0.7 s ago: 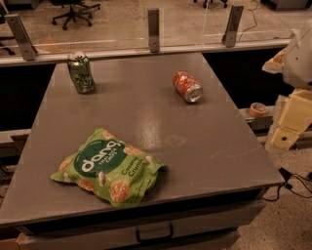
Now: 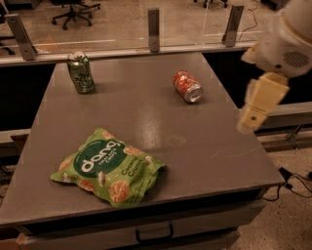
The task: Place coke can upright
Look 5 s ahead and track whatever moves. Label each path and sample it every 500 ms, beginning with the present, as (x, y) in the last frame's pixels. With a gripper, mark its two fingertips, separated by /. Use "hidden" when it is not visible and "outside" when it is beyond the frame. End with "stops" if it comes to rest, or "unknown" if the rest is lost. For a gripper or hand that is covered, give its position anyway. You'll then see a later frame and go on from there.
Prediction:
red coke can: (188, 86) (188, 86) (188, 86) (188, 86) (188, 86) (188, 86) (190, 86) (188, 85) (173, 83) (152, 78) (149, 79)
robot gripper: (243, 132)/(239, 125) (187, 96)/(190, 89) (165, 82)/(180, 73) (159, 81)/(189, 67) (154, 79)/(198, 61) (161, 85)/(204, 66) (169, 89)/(204, 74) (170, 89)/(195, 77) (156, 82)/(177, 72) (135, 77)/(154, 67) (132, 78)/(151, 68)

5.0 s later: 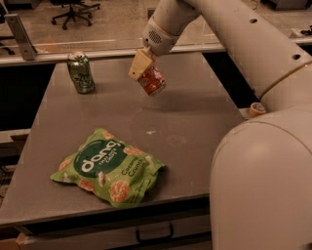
red coke can: (149, 79) (152, 77) (155, 75) (155, 74) (149, 74) (143, 82) (137, 90) (137, 96) (138, 100) stops
robot gripper: (132, 78)/(151, 68) (137, 78)/(149, 65) (142, 77)/(147, 61) (143, 77)/(143, 58) (137, 78)/(136, 56) (133, 86)/(131, 64) (128, 95)/(125, 73) (129, 101)/(126, 79) (131, 106)/(127, 84) (138, 116)/(128, 83) (150, 121)/(137, 72)

